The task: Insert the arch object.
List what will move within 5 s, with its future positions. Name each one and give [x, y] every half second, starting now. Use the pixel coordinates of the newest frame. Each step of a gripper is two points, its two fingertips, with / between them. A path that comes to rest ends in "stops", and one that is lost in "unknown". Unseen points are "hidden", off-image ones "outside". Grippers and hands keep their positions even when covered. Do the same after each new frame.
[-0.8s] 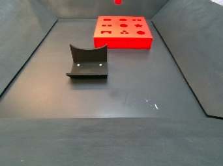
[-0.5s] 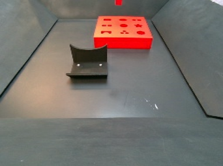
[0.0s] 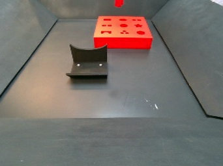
red arch peg: [119, 3] [115, 5] [113, 7] [112, 9] [110, 11] [109, 12] [106, 15] [103, 17] [105, 17] stops

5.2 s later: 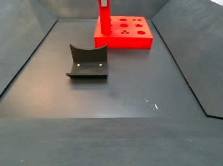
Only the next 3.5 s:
robot gripper: [104, 6]/[105, 3] [103, 13]/[103, 11] [102, 15]/[102, 12] [102, 15]/[103, 12] [103, 15]/[103, 12] [103, 15]/[103, 12] [102, 13]/[103, 11] [102, 12]/[102, 10]

